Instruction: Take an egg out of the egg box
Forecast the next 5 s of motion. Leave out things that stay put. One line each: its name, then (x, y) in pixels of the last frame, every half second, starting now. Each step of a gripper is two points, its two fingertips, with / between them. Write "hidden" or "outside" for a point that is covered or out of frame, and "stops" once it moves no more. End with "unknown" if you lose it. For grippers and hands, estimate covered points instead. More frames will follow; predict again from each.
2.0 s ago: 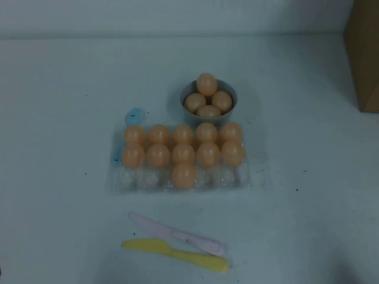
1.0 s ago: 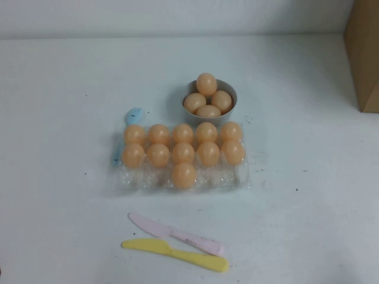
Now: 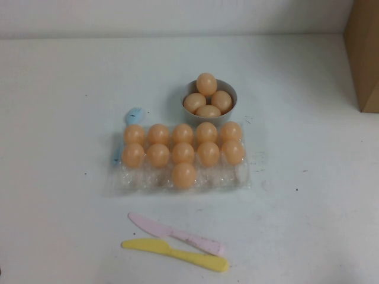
robot's left gripper: outside outside outside outside outside outside (69, 169)/(69, 169) (140, 141)/(140, 141) (136, 134)/(144, 161) (125, 132)/(133, 158) (131, 138)/(131, 161)

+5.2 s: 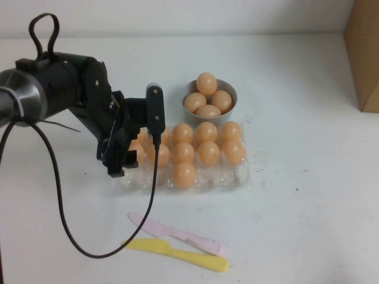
brown egg: (133, 156) (135, 156) (134, 154) (137, 136) (164, 99) (198, 82) (205, 92) stops
robot's left gripper: (131, 141)/(132, 164) (135, 147)/(135, 166) (135, 148)/(135, 165) (125, 132)/(127, 150) (163, 67)/(174, 84) (198, 78)/(210, 89) (196, 80)/(213, 95) (186, 55)/(191, 60) (139, 116)/(139, 116) (103, 189)/(104, 189) (83, 237)/(83, 237)

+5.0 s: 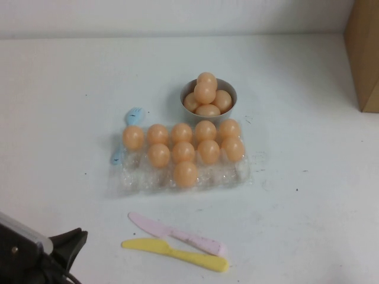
robot's left gripper: (83, 237)/(83, 237) (34, 227)/(34, 227) (4, 236)/(5, 236) outside outside (0, 272)/(1, 273) stops

